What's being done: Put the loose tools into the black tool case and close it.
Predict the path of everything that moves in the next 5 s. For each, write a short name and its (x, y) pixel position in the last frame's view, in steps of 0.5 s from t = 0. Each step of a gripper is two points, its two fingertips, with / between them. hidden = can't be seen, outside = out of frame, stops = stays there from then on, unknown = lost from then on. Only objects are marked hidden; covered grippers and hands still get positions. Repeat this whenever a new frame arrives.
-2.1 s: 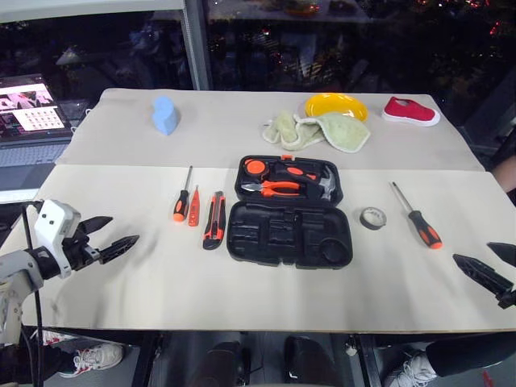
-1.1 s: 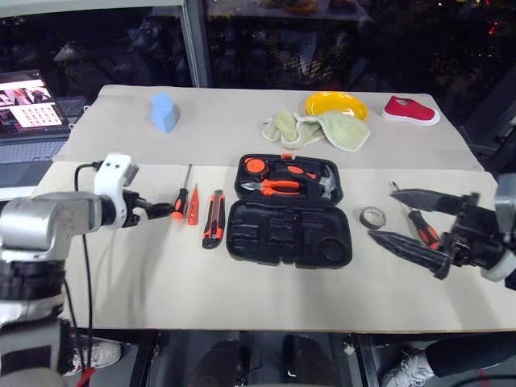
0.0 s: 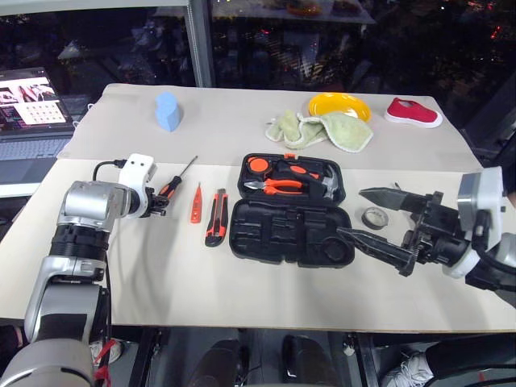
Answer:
black and orange screwdriver: (174, 182) (208, 190) (251, 199) (285, 206) stops
left gripper: (160, 197)/(169, 202) (190, 197)/(196, 203) (227, 198)/(229, 204) (257, 198)/(256, 206) (267, 189)/(265, 201) (276, 186)/(274, 198) (284, 203)/(283, 207) (288, 206)/(286, 210) (287, 203)/(285, 207) (284, 205)/(283, 213) (258, 200)/(257, 219)
right gripper: (359, 192)/(336, 230) (370, 195)/(344, 229) (382, 197)/(354, 228) (393, 198)/(361, 226) (391, 199)/(360, 226) (390, 200)/(360, 227) (390, 202)/(360, 229) (390, 202)/(360, 229) (390, 201)/(359, 227) (397, 203)/(366, 227) (443, 225)/(410, 244)

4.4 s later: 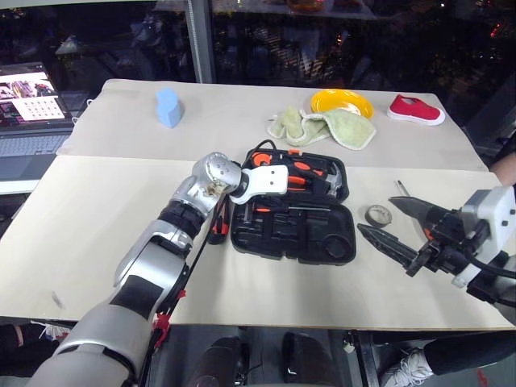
black and orange screwdriver: (422, 217) (419, 216) (416, 216) (408, 212) (411, 212) (413, 212) (415, 212) (405, 195) (342, 178) (299, 207) (301, 216)
left gripper: (289, 206)/(288, 211) (263, 201)/(262, 218) (236, 196)/(237, 224) (218, 191)/(218, 231) (227, 186)/(231, 227) (235, 181)/(245, 223) (243, 177)/(256, 220) (239, 177)/(254, 220) (223, 189)/(220, 232) (220, 191)/(216, 234) (220, 193)/(215, 236)
right gripper: (388, 199)/(357, 224) (434, 221)/(401, 241) (479, 242)/(445, 258) (504, 250)/(465, 260) (475, 240)/(448, 248) (446, 229)/(431, 237) (422, 222)/(418, 228) (420, 204)/(417, 211) (375, 184)/(368, 196) (329, 202)/(327, 215) (330, 206)/(328, 223)

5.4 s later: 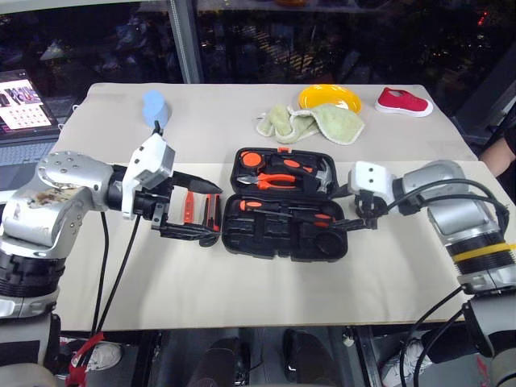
orange voltage tester pen: (189, 206) (189, 206) (189, 206) (189, 206) (189, 206) (191, 205) (191, 204) (196, 202) (194, 203) (192, 203) (199, 191)
left gripper: (223, 191)/(219, 234) (223, 193)/(218, 235) (223, 193)/(218, 236) (223, 193)/(219, 236) (224, 193)/(221, 236) (230, 192)/(232, 232) (198, 193)/(211, 223) (138, 204)/(164, 218) (160, 198)/(178, 213) (183, 192)/(192, 208) (197, 187)/(202, 194)
right gripper: (329, 196)/(328, 227) (306, 192)/(305, 199) (298, 206)/(297, 210) (289, 210)/(288, 214) (288, 212)/(288, 216) (311, 198)/(307, 206) (344, 211)/(328, 234) (359, 210)/(336, 244) (353, 213)/(328, 247) (347, 216)/(320, 250) (347, 217)/(319, 251)

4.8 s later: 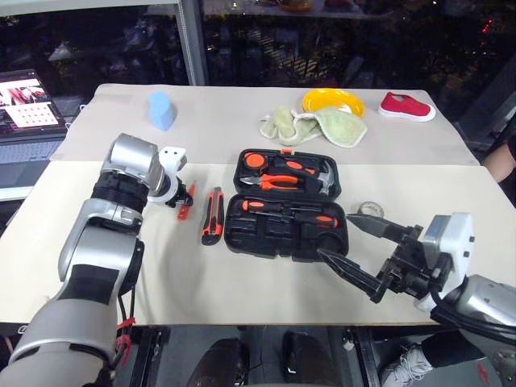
orange voltage tester pen: (187, 202) (216, 176) (246, 198) (262, 219) (268, 219) (275, 211) (270, 218) (268, 221) stops
left gripper: (188, 196)/(193, 203) (211, 173)/(215, 181) (239, 194)/(239, 203) (257, 213)/(254, 223) (263, 213)/(261, 223) (269, 205)/(267, 215) (264, 212)/(263, 222) (266, 207)/(265, 219) (269, 197)/(270, 211) (272, 192)/(273, 206) (274, 208)/(272, 213)
right gripper: (346, 216)/(317, 250) (349, 220)/(321, 253) (351, 224)/(323, 257) (351, 228)/(323, 258) (350, 228)/(322, 258) (350, 228)/(321, 256) (352, 227)/(322, 254) (353, 227)/(322, 254) (353, 227)/(323, 253) (354, 226)/(324, 253) (357, 225)/(327, 253)

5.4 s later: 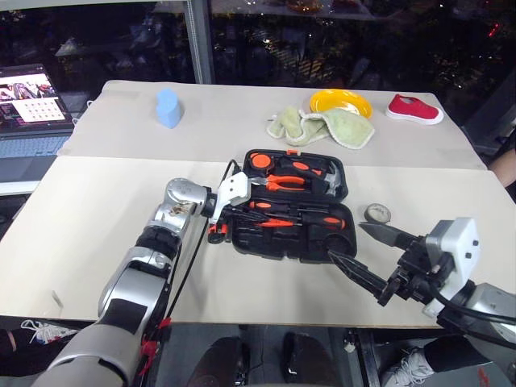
left gripper: (269, 217)/(268, 221) (272, 214)/(270, 218) (272, 217)/(271, 221) (272, 218)/(270, 222) (270, 219)/(268, 223) (267, 220)/(265, 224) (265, 220)/(263, 224) (257, 212)/(255, 216) (212, 193)/(213, 200) (190, 197)/(196, 207) (207, 200)/(215, 206)
right gripper: (358, 223)/(327, 252) (359, 222)/(328, 249) (359, 222)/(328, 249) (360, 222)/(329, 248) (361, 220)/(330, 245) (360, 218)/(330, 241) (358, 215)/(328, 238) (357, 210)/(327, 235) (352, 201)/(325, 229) (337, 194)/(314, 229) (334, 194)/(310, 228)

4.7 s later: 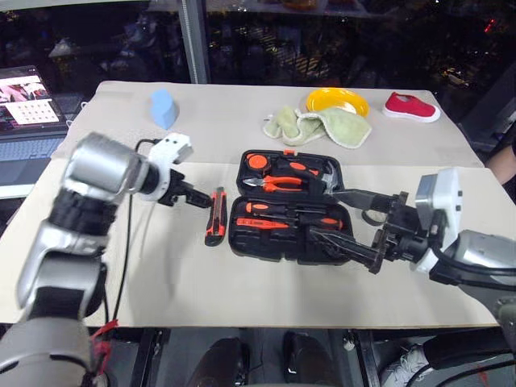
orange and black utility knife: (217, 217) (214, 217) (210, 217) (218, 221) (251, 233) (277, 243) (277, 243) (277, 243) stops
left gripper: (206, 198)/(213, 205) (207, 202)/(216, 207) (209, 205)/(219, 209) (220, 211)/(229, 217) (255, 225)/(260, 234) (283, 237)/(285, 248) (279, 236)/(279, 244) (274, 235)/(273, 241) (272, 228)/(269, 238) (272, 207)/(267, 228) (272, 186)/(266, 219)
right gripper: (331, 193)/(309, 230) (336, 194)/(311, 227) (341, 195)/(313, 224) (345, 203)/(316, 231) (347, 223)/(319, 251) (348, 239)/(322, 268) (350, 238)/(324, 267) (352, 237)/(325, 266) (364, 232)/(337, 260) (392, 220)/(366, 247) (420, 209)/(395, 233)

